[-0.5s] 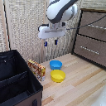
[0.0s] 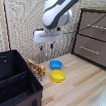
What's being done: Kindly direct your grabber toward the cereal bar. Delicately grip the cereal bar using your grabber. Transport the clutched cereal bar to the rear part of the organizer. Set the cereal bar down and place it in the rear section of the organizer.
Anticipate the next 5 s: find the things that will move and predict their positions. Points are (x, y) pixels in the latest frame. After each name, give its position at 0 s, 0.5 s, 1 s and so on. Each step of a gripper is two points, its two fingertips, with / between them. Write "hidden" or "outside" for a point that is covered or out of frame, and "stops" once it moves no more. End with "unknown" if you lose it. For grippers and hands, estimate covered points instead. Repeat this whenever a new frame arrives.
yellow granola bar box: (37, 70) (37, 70) (37, 70) (37, 70) (35, 71) (36, 65) (37, 50) (38, 43) (37, 36) (38, 31) (37, 26)
gripper: (51, 48)/(42, 49) (44, 57)/(34, 58) (40, 65)/(31, 67) (38, 67)/(30, 70) (36, 69)/(32, 70) (36, 62)/(34, 63) (38, 49)/(35, 49) (38, 41)/(35, 41) (40, 33)/(37, 33) (41, 28)/(38, 28) (41, 24)/(38, 23)

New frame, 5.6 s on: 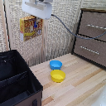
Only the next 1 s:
yellow granola bar box: (31, 28) (22, 36) (13, 45)
gripper: (35, 26)/(32, 25) (25, 34)/(23, 33) (16, 42)/(14, 40)

